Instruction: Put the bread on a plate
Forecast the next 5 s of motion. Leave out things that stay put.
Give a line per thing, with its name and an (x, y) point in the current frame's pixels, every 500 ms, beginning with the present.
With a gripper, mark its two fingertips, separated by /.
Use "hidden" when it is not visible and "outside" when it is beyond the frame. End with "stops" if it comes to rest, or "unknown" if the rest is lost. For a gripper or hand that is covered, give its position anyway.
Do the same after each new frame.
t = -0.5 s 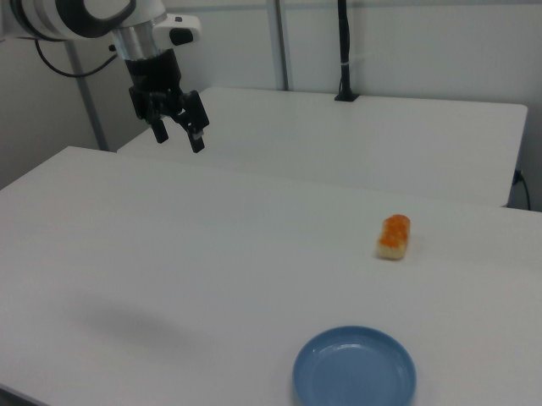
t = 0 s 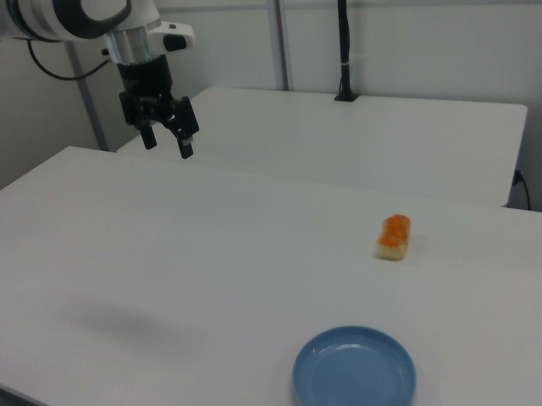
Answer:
gripper: (188, 156)/(155, 148) (188, 157)/(155, 149) (192, 159)/(158, 151) (194, 161)/(160, 154) (225, 160)/(190, 153) (299, 162)/(264, 156) (356, 182)/(320, 182) (385, 208)/(349, 208) (385, 225)/(351, 221) (400, 236)/(367, 230) (401, 244)/(373, 239)

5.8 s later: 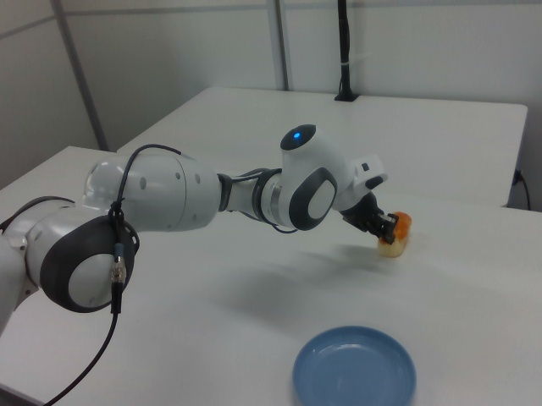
golden bread roll: (395, 234) (379, 212) (365, 209) (351, 247) (342, 286) (357, 332) (366, 363) (364, 367) (362, 372) stops
gripper: (393, 242)/(388, 241) (395, 213)/(391, 212) (341, 198)/(337, 197) (322, 230)/(317, 229) (340, 294)/(335, 293) (354, 334)/(350, 333) (365, 369)/(361, 368) (381, 371)/(346, 364) (367, 337)/(324, 324) (298, 191)/(262, 175) (235, 148)/(207, 134)

